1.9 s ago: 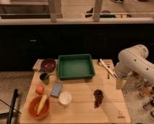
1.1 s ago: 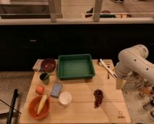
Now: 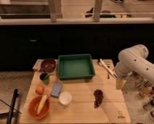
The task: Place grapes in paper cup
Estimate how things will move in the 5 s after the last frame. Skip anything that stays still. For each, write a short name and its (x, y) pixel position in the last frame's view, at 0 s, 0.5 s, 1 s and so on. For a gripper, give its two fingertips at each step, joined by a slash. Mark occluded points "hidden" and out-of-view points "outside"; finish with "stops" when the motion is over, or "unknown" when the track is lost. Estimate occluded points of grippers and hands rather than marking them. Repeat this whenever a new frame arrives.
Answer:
robot's right gripper: (118, 89)/(114, 72) (118, 89)/(114, 72) (118, 89)/(114, 72) (118, 89)/(114, 72) (118, 89)/(114, 72) (118, 90)/(113, 73) (115, 94)/(110, 77) (111, 98)/(106, 81) (107, 102)/(102, 85) (103, 103)/(98, 87) (102, 105)/(98, 88)

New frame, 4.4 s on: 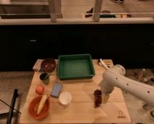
bunch of purple grapes: (98, 98) (97, 97) (96, 96) (95, 95) (95, 94) (94, 93) (93, 92) (92, 91) (92, 90) (91, 89) (90, 88)
robot's right gripper: (104, 103)/(99, 86) (102, 104)/(98, 88) (102, 105)/(98, 89) (101, 106)/(97, 90) (100, 104)/(97, 92) (99, 101)/(97, 93) (96, 96)/(96, 95) (93, 93)/(92, 92) (91, 90)/(90, 88) (91, 87)/(90, 85) (89, 86)/(88, 84)

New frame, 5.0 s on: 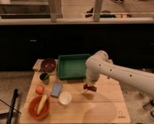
bunch of purple grapes: (90, 88) (87, 87) (85, 86) (82, 86) (80, 85) (77, 85) (74, 86) (71, 87) (68, 88) (65, 88) (63, 89)
robot's right gripper: (89, 86)/(88, 84) (87, 85)/(86, 83) (84, 84)/(84, 82) (81, 83)/(80, 81) (78, 83)/(77, 81) (75, 83)/(74, 81) (73, 83)/(71, 81) (70, 83)/(68, 81) (66, 84)/(65, 83) (63, 86)/(61, 84) (60, 88)/(59, 86)

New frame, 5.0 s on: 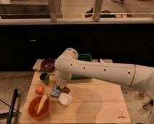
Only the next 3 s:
bunch of purple grapes: (63, 89) (63, 90) (62, 90) (61, 92) (62, 93) (64, 96) (65, 97)
white paper cup: (65, 99) (66, 98) (66, 97) (68, 100) stops
robot's right gripper: (60, 88)/(59, 86) (59, 89)/(57, 88) (58, 90)/(57, 89) (59, 91)/(57, 90) (60, 92)/(58, 91) (61, 94)/(59, 93) (63, 96)/(61, 94)

